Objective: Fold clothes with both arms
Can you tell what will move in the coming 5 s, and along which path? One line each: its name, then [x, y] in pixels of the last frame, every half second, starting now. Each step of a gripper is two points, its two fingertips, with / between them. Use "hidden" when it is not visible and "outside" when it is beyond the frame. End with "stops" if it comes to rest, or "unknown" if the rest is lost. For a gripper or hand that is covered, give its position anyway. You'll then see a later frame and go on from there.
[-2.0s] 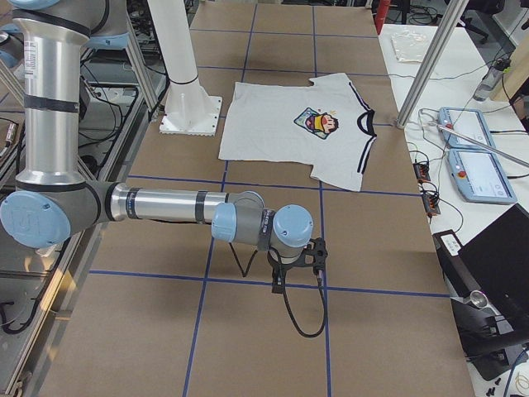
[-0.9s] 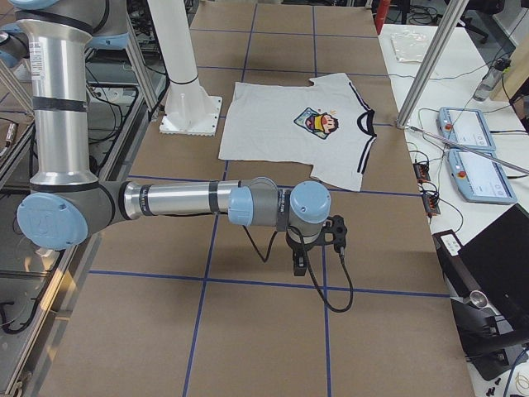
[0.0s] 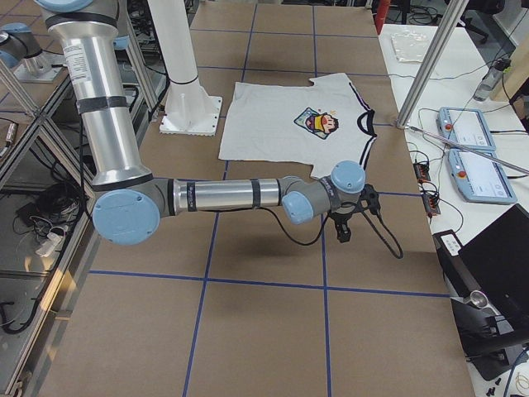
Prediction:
robot's right gripper: [333, 212]/[340, 236] [348, 187]/[355, 206] [351, 178]/[356, 195] [354, 183]/[358, 198] [356, 184]/[360, 196] [357, 183]/[361, 194] [357, 184]/[360, 193] [357, 184]/[359, 191] [358, 181]/[360, 186] stops

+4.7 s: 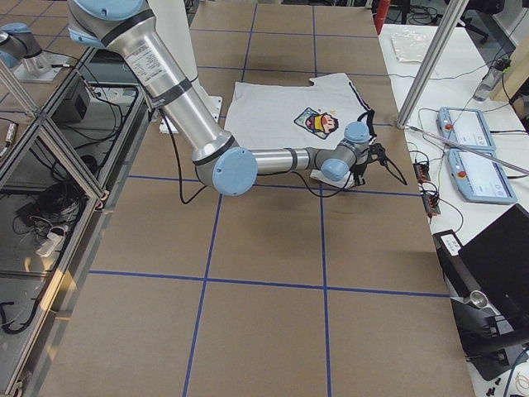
robot's left gripper: outside outside outside outside outside outside outside outside outside [324, 16]/[323, 22] [332, 45]/[334, 50]
robot's right gripper: [355, 180]/[357, 185] [354, 182]/[355, 187] [355, 182]/[355, 182] [356, 162]/[356, 162] [343, 137]/[343, 137] [343, 134]/[343, 135] [347, 134]/[347, 134] [347, 129]/[347, 137] [345, 121]/[347, 136] [348, 123]/[351, 139] [347, 133]/[351, 150]

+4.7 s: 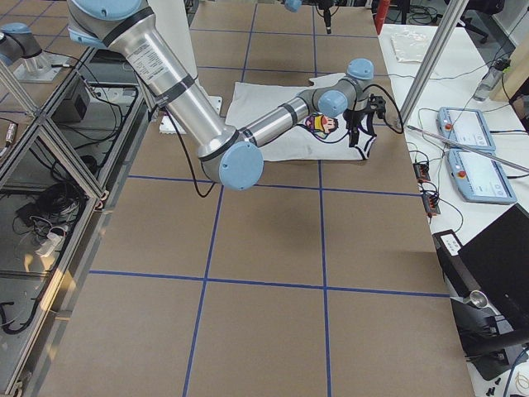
robot's left gripper: [328, 28]/[328, 34] [334, 55]/[336, 61] [341, 64]/[343, 71] [342, 68]/[343, 76] [342, 71]/[342, 77] [343, 73]/[343, 78] [343, 74]/[344, 77] [344, 75]/[344, 76] [344, 75]/[344, 75] [344, 74]/[344, 74] [338, 85]/[338, 85]
robot's right gripper: [348, 129]/[351, 145] [347, 134]/[350, 151] [347, 134]/[350, 152] [346, 137]/[350, 154] stops

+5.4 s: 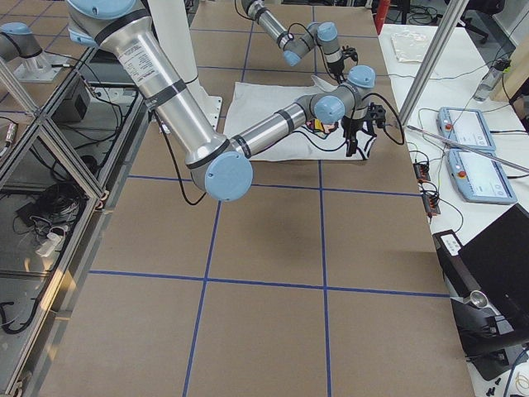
robot's left gripper: [342, 92]/[342, 92] [349, 94]/[350, 94] [354, 94]/[354, 95] [353, 98]/[353, 98] [351, 97]/[354, 99] [333, 87]/[338, 92] [312, 85]/[316, 90] [301, 91]/[304, 97] [304, 91]/[306, 99] [310, 89]/[313, 96] [314, 88]/[316, 95]

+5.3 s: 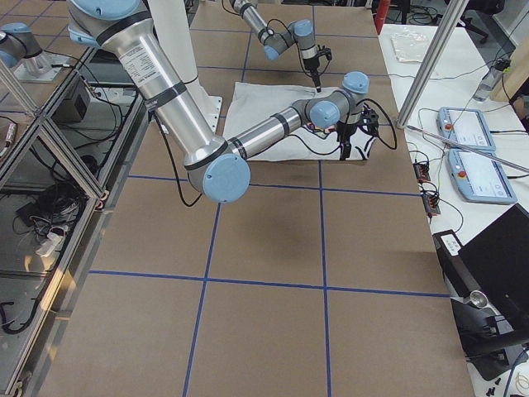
robot's left gripper: [316, 86]/[318, 93] [315, 87]/[317, 94] [309, 93]/[311, 99] [308, 93]/[310, 100] [312, 91]/[314, 97] [315, 89]/[317, 97] [316, 88]/[318, 95] [313, 80]/[316, 87] [304, 70]/[306, 76] [286, 62]/[288, 67] [275, 62]/[277, 67]
robot's right gripper: [339, 142]/[342, 160] [339, 142]/[342, 159] [339, 143]/[342, 160] [339, 143]/[342, 160] [339, 143]/[342, 160] [338, 144]/[341, 161] [338, 144]/[341, 161] [335, 145]/[337, 162] [314, 143]/[316, 160] [283, 136]/[283, 154] [253, 136]/[250, 153]

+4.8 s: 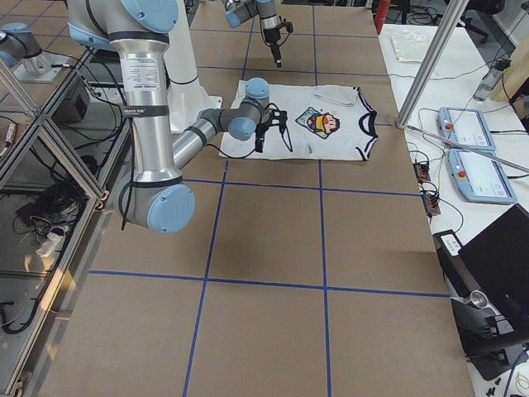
robot's left gripper: [277, 64]/[279, 68] [274, 60]/[276, 64] [274, 60]/[275, 63] [273, 60]/[275, 64] [273, 60]/[275, 64] [274, 61]/[275, 64] [274, 61]/[275, 65] [273, 61]/[275, 65] [273, 60]/[275, 64] [257, 64]/[260, 68] [248, 67]/[251, 73]
robot's right gripper: [263, 134]/[261, 152] [238, 139]/[234, 155] [228, 143]/[222, 159] [225, 148]/[219, 162] [224, 148]/[220, 159] [224, 148]/[220, 157] [223, 149]/[220, 156] [221, 150]/[219, 155] [221, 149]/[220, 150] [224, 145]/[224, 146] [226, 136]/[226, 136]

